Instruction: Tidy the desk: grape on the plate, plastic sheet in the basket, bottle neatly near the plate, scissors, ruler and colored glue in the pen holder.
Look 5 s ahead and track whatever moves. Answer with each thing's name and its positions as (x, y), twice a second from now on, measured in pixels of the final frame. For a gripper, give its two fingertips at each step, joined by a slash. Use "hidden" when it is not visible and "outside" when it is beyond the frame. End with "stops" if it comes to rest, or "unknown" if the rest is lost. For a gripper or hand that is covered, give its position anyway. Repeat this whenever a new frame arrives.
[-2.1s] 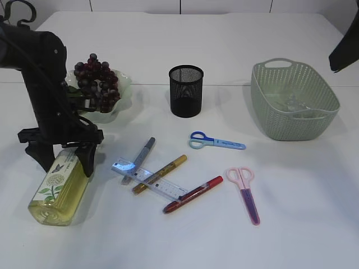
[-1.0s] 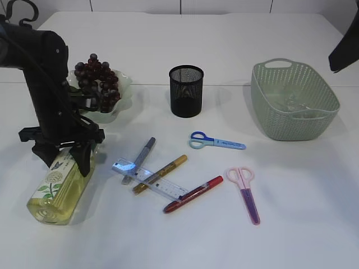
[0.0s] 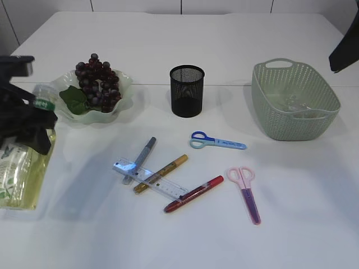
bottle of yellow tea: (26, 151) (29, 120) (32, 88) (34, 90) (35, 96) (52, 108) (59, 110) (60, 110) (56, 113) (55, 114) (53, 114)
robot's left gripper: (18, 155)/(43, 155) outside/(12, 106) (16, 90)/(39, 92) (24, 92)/(47, 95) (28, 96)/(50, 97) (41, 108)/(62, 109) (52, 111)/(72, 113) (52, 111)/(73, 113) (48, 114)/(73, 116) (45, 115)/(73, 118) (40, 116)/(69, 117)

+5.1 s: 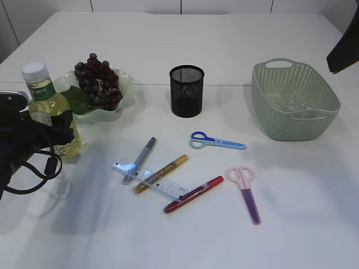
robot's left gripper: (40, 116)/(70, 117) (48, 115)/(75, 117) (41, 105)/(71, 106) (32, 89)/(63, 89) (16, 59)/(49, 58) outside/(26, 33) outside/(19, 26) outside outside outside outside
robot's right gripper: (333, 65)/outside (333, 65)/outside (332, 65)/outside (332, 65)/outside (332, 65)/outside (332, 65)/outside (333, 66)/outside (324, 61)/(356, 71) (319, 58)/(351, 71) (287, 103)/(325, 107) (259, 153)/(293, 154)

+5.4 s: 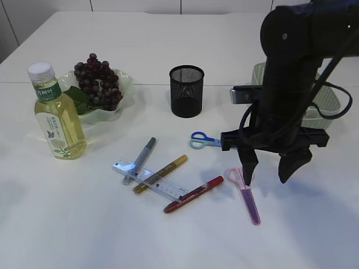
robot's right gripper: (248, 180)/(280, 178) (239, 184)/(268, 182) (235, 195)/(263, 191) (235, 197)/(262, 193) (234, 193)/(260, 189) (240, 204)/(264, 200) (237, 199)/(259, 196) (238, 200)/(259, 197) (244, 200)/(252, 199) (244, 200)/(252, 199) (247, 201)/(255, 199)

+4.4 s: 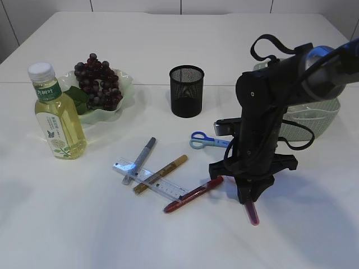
pink scissors: (245, 193) (248, 196) (244, 179) (237, 156) (228, 117) (212, 66) (197, 30) (191, 21) (189, 31) (188, 45) (187, 51)
robot's right gripper: (244, 200)/(252, 199) (247, 203)/(255, 201) (248, 197)/(256, 194) (235, 160)/(243, 158) (227, 126)/(234, 124) (210, 77)/(218, 76) (197, 36)/(204, 35) (189, 31)/(196, 30) (185, 44)/(191, 43) (187, 48)/(193, 47) (188, 53)/(194, 52)

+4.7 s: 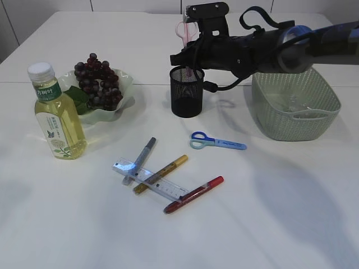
pink scissors: (187, 52) (187, 52) (186, 73) (186, 88) (188, 86) stops
robot's right gripper: (188, 53)/(194, 52) (188, 53)/(194, 52) (188, 57)/(196, 55) (186, 55)/(199, 52) (194, 62)/(208, 61) (192, 84)/(205, 80) (208, 89)/(218, 81) (221, 92)/(228, 81) (205, 96)/(209, 84) (222, 109)/(225, 99) (231, 138)/(231, 128)

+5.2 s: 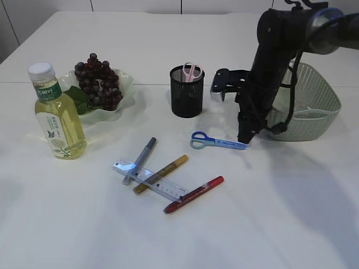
robot's right gripper: (242, 140)/(242, 130) (242, 150)/(242, 141) stops

